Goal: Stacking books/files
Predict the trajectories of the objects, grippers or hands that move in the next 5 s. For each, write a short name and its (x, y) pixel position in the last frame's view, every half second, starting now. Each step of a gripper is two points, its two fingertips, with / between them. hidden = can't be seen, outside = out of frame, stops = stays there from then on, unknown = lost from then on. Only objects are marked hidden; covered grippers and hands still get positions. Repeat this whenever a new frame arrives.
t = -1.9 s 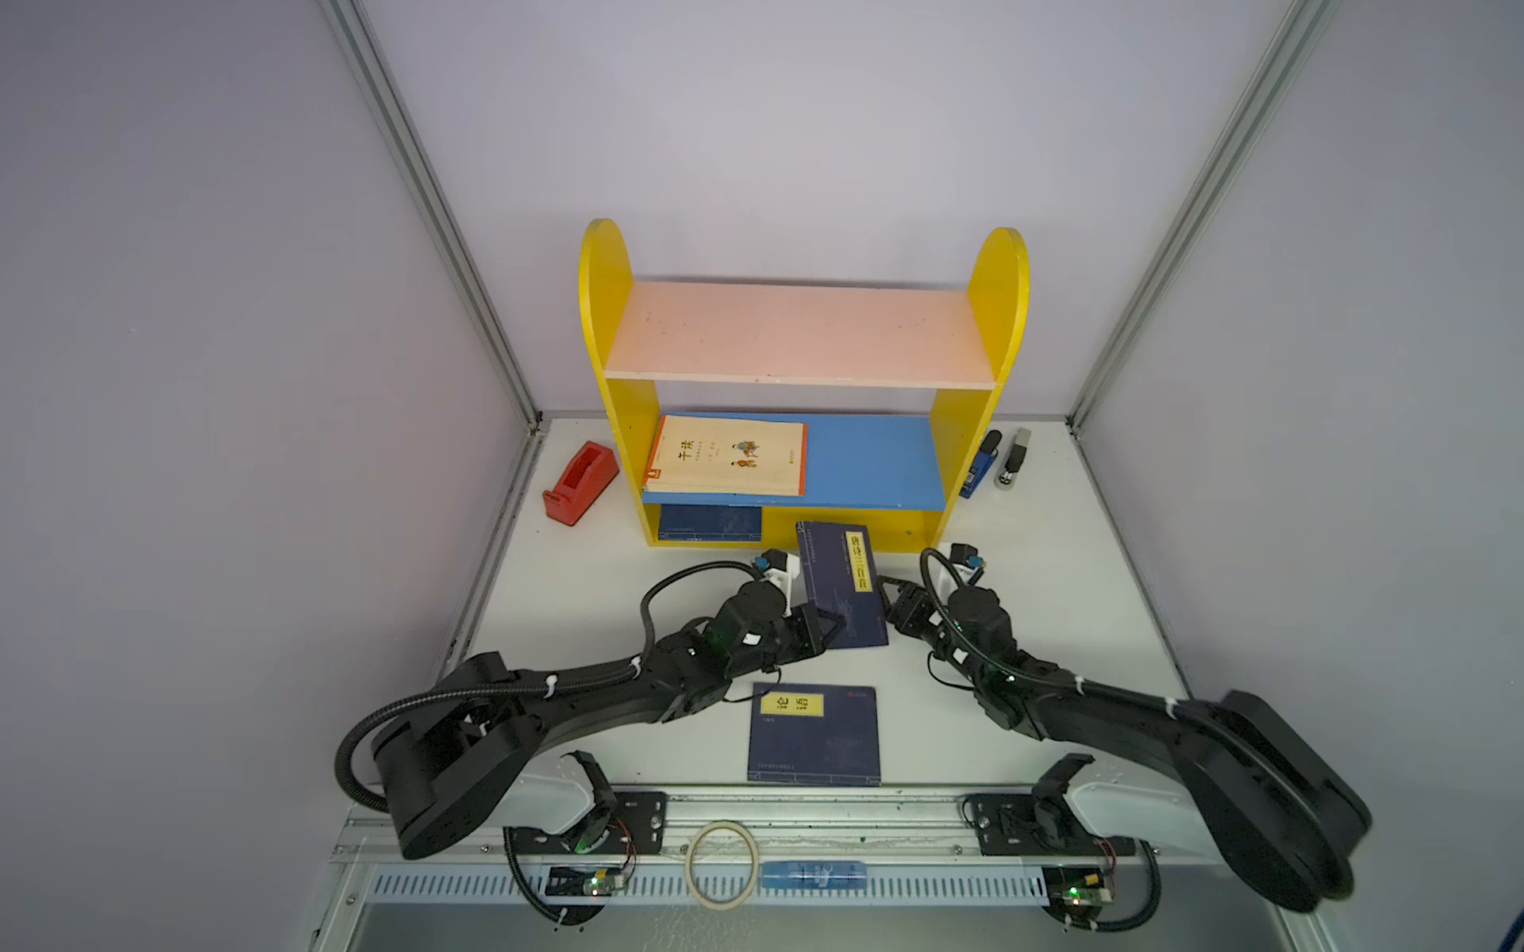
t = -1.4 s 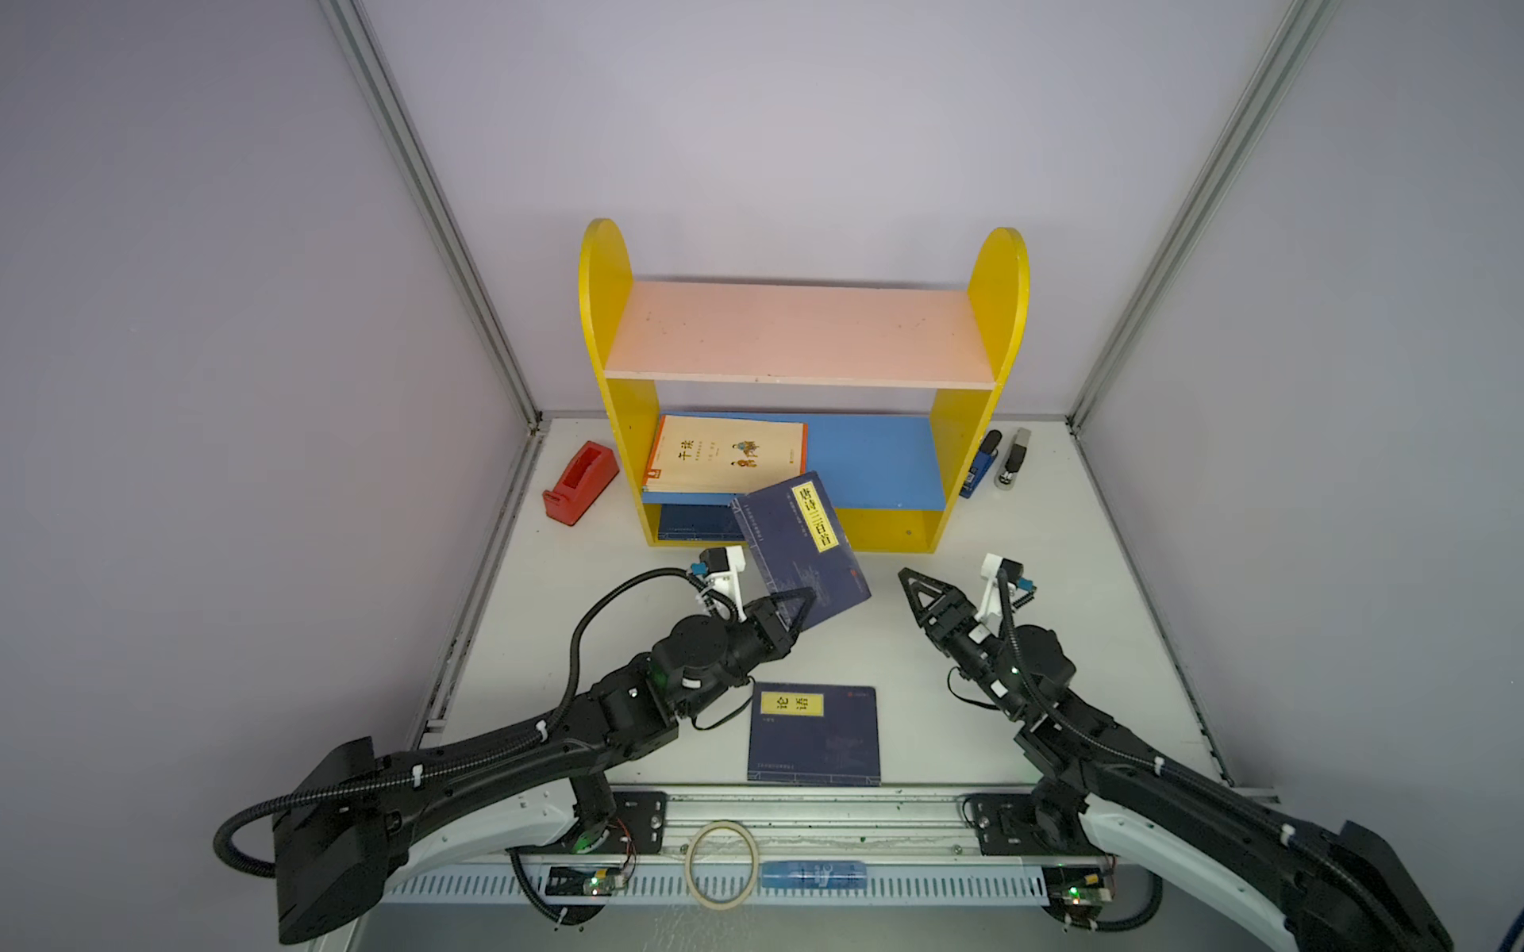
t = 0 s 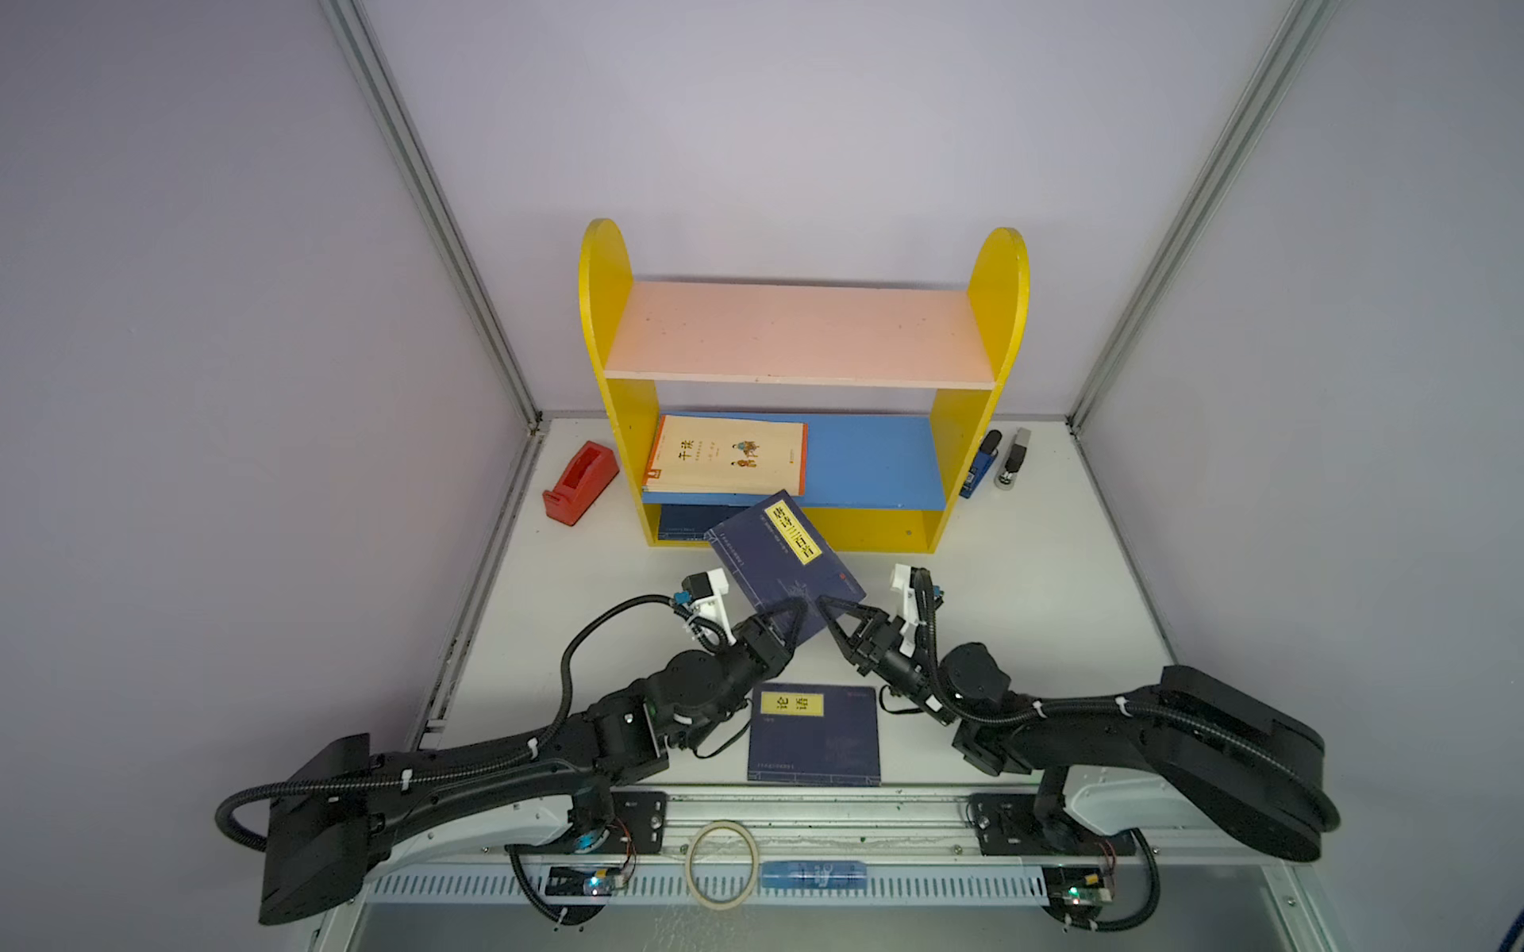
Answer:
dark blue book with yellow label: (786, 566) (775, 572) (764, 578) (755, 578) (740, 573) (726, 573) (717, 576) (708, 579) (691, 581) stops
robot's left gripper: (790, 606)/(801, 600) (702, 578)/(719, 554) (727, 576)/(736, 557) (727, 565)/(729, 562) (703, 563)/(703, 559) (686, 573)/(687, 569) (677, 578)/(678, 574) (677, 581)/(678, 577) (663, 583)/(663, 579) (651, 587)/(651, 583) (651, 588)/(650, 583)
robot's right gripper: (820, 600)/(819, 601) (815, 601)/(814, 602) (798, 609)/(798, 610) (796, 607)/(796, 608) (798, 607)/(796, 611) (770, 622)/(771, 630) (761, 624)/(761, 635) (746, 629)/(747, 642) (764, 643)/(764, 655) (739, 641)/(743, 655) (709, 633)/(713, 649)

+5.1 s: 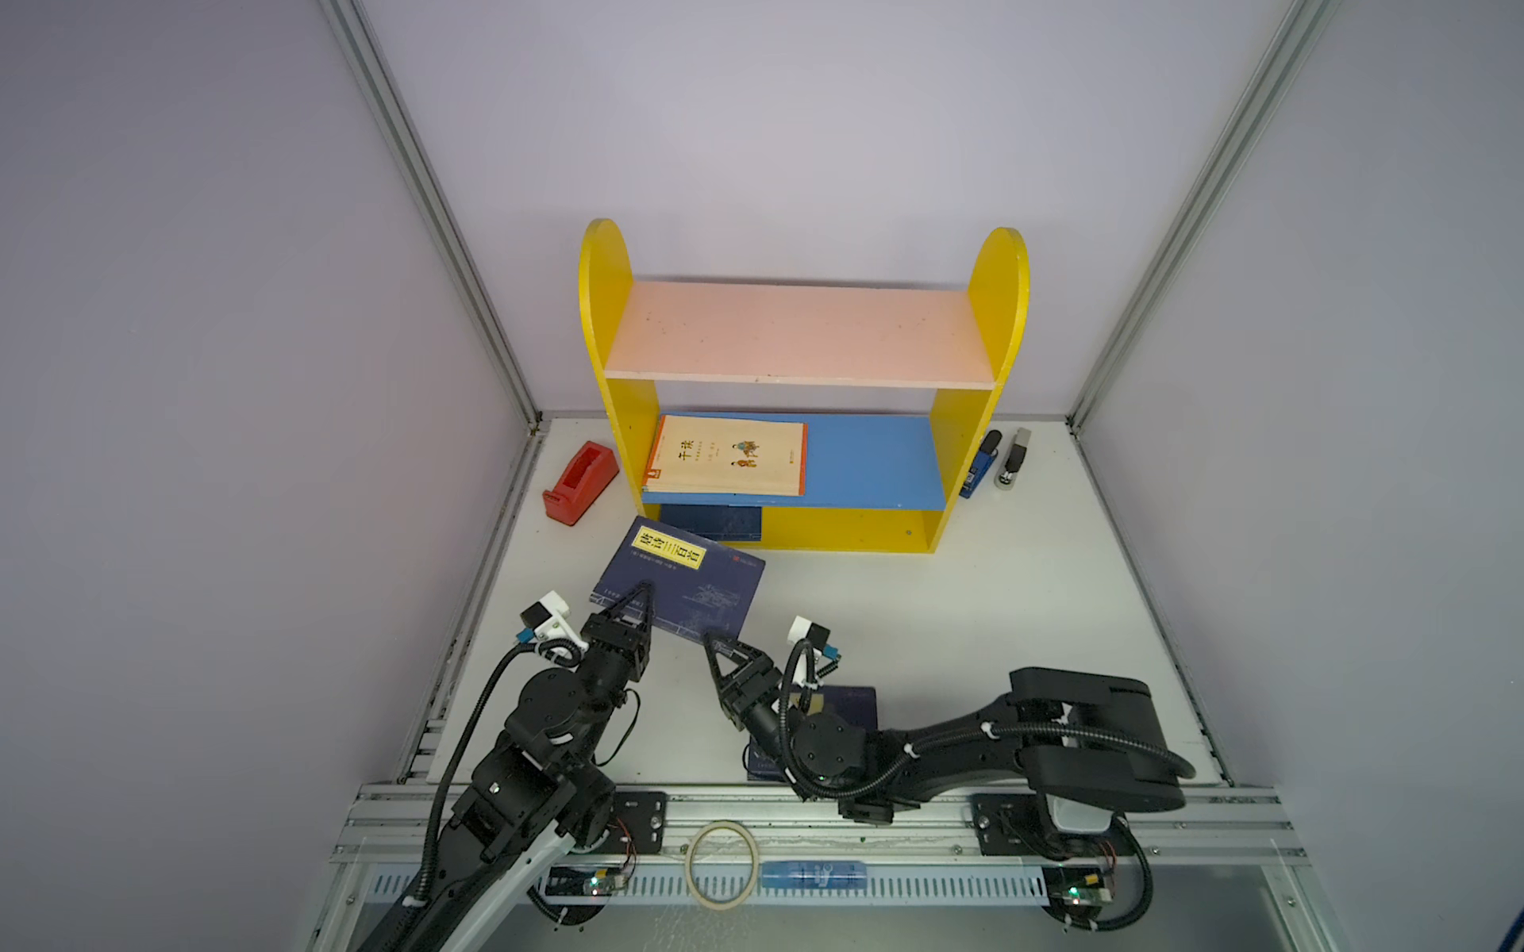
dark blue book with yellow label: (679, 581) (674, 583) (669, 583) (736, 583) (740, 593) (726, 593) (734, 576) (736, 562) (730, 556) (729, 543) (727, 531)
robot's left gripper: (651, 588)/(650, 583) (647, 591)/(647, 586) (643, 592)/(642, 588) (592, 608)/(608, 575) (597, 592)/(621, 547) (613, 584)/(640, 546) stops
robot's right gripper: (707, 632)/(710, 645) (709, 631)/(710, 635) (707, 617)/(708, 619) (768, 611)/(769, 612) (780, 617)/(781, 618) (759, 611)/(760, 613) (766, 594)/(767, 596) (769, 579)/(770, 581) (763, 569)/(764, 571) (761, 559)/(761, 560) (754, 550)/(754, 552)

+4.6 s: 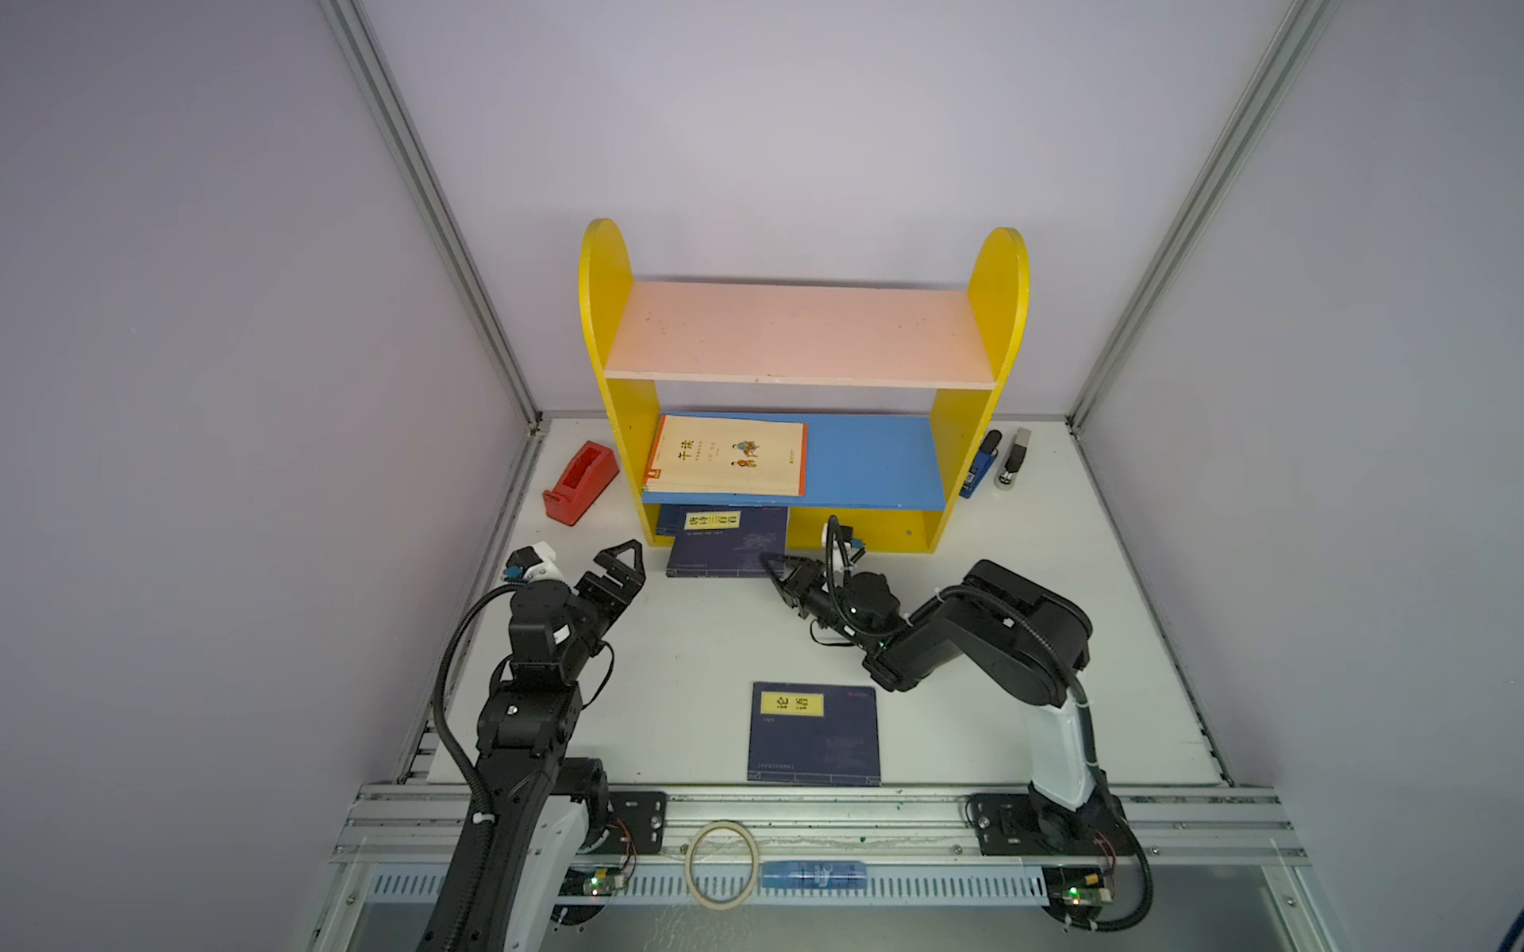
dark blue book with yellow label: (729, 540) (726, 528) (724, 516) (716, 509) stops
robot's right gripper: (762, 555)/(763, 557) (755, 547)/(755, 549) (755, 532)/(756, 535) (749, 523)/(749, 526) (744, 519)/(745, 522) (743, 517)/(744, 519) (752, 513)/(752, 516) (747, 508)/(747, 510) (754, 513)/(759, 526) (769, 517)/(773, 524) (768, 504)/(769, 507)

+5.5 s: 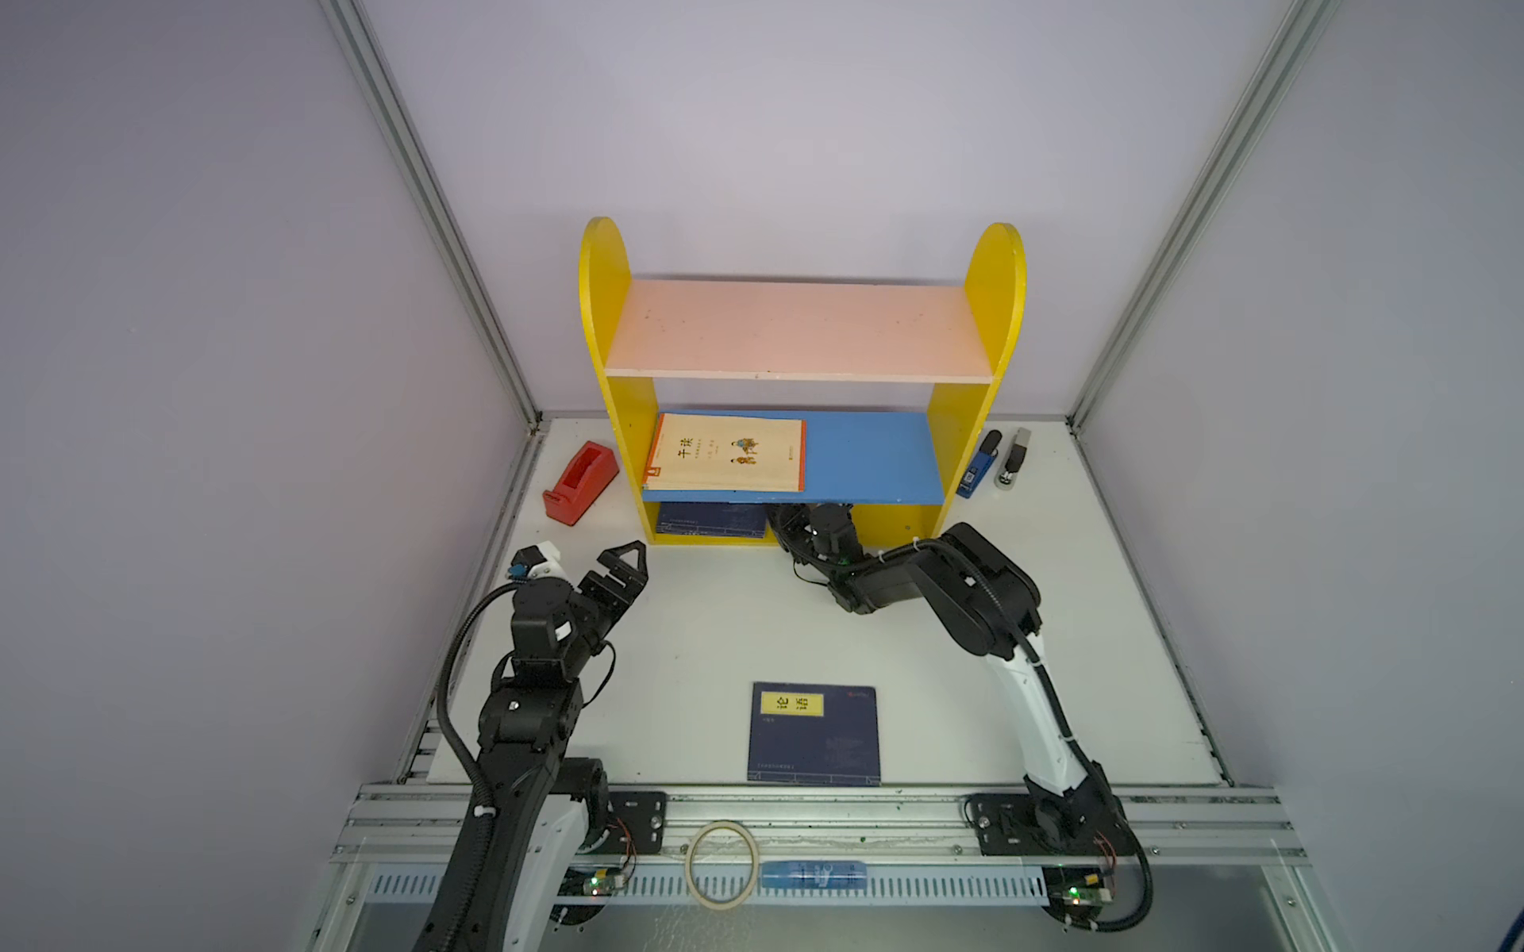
robot's left gripper: (612, 585)/(641, 545) (612, 585)/(642, 545) (612, 585)/(642, 545) (612, 585)/(642, 545) (612, 585)/(642, 545) (617, 586)/(645, 546) (659, 640)/(690, 597) (694, 680)/(739, 651) (719, 705)/(768, 683) (734, 731)/(787, 719) (751, 727)/(803, 718)
robot's right gripper: (768, 505)/(770, 510) (771, 507)/(774, 511) (759, 501)/(762, 505) (749, 495)/(754, 502) (765, 510)/(773, 519) (802, 544)/(810, 553) (855, 584)/(866, 594) (888, 643)/(906, 653) (879, 700)/(899, 707) (863, 747)/(887, 748) (840, 742)/(861, 743)

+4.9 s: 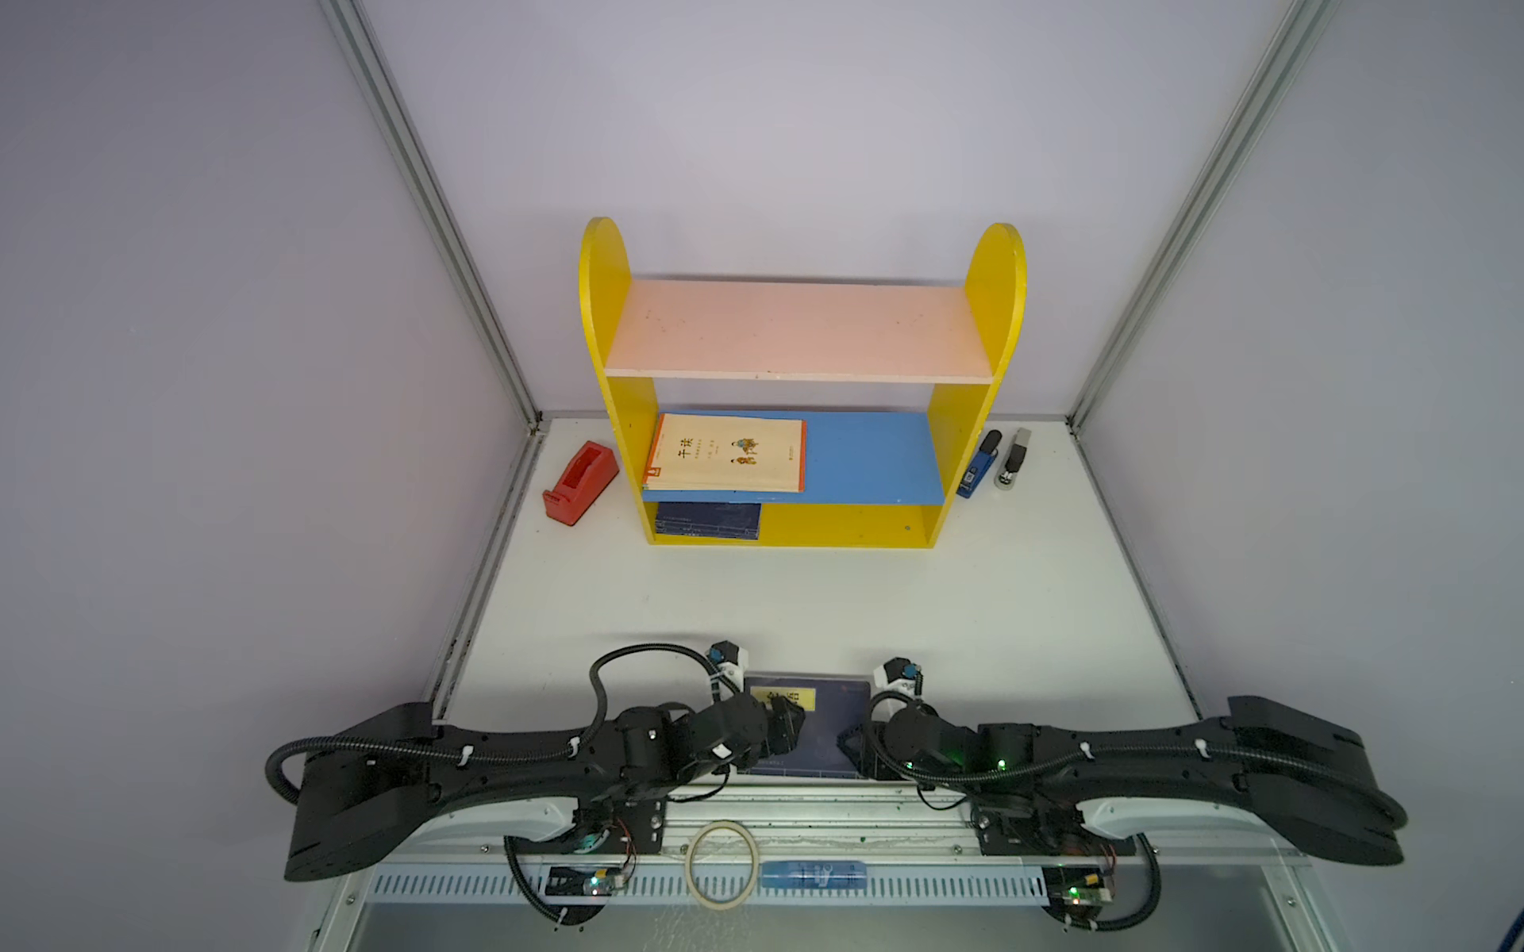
dark blue book with yellow label: (805, 726) (808, 724) (811, 696) (807, 658) (784, 645) (766, 624) (753, 606) (742, 600) stops
robot's left gripper: (749, 727)/(801, 718) (752, 730)/(800, 721) (729, 715)/(773, 697) (731, 691)/(765, 678) (750, 667)/(754, 666) (726, 640)/(728, 640) (716, 629)/(717, 629) stops
robot's right gripper: (840, 744)/(862, 745) (865, 734)/(868, 734) (863, 709)/(865, 710) (865, 677)/(866, 678) (850, 667)/(852, 668) (839, 648)/(851, 652) (804, 637)/(805, 639) (810, 635)/(809, 638) stops

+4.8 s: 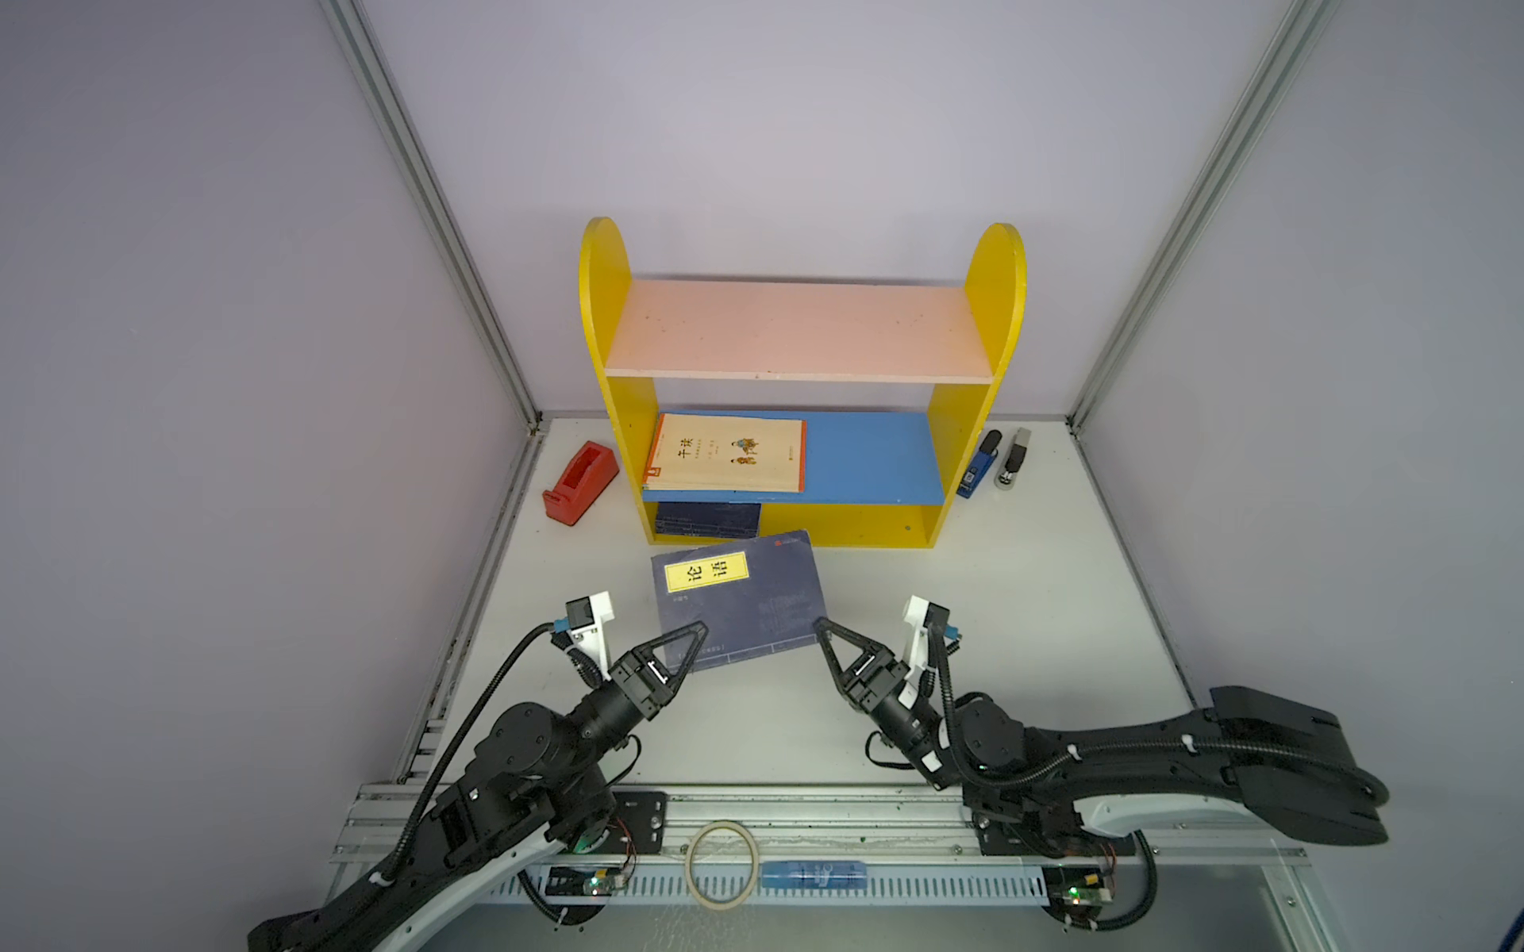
dark blue book with yellow label: (738, 600) (741, 605) (753, 597) (738, 585) (769, 585) (745, 545) (724, 526) (714, 511) stops
robot's left gripper: (707, 628)/(707, 627) (705, 630)/(706, 630) (608, 637)/(637, 612) (620, 643)/(667, 637) (682, 638)/(739, 616) (615, 609)/(651, 561) stops
robot's right gripper: (818, 623)/(817, 625) (812, 627)/(812, 627) (801, 619)/(802, 621) (785, 607)/(786, 609) (815, 607)/(816, 610) (790, 566)/(791, 568) (766, 545)/(767, 547) (750, 525)/(750, 527) (750, 519)/(751, 522) (751, 515)/(752, 519) (768, 514)/(774, 527)

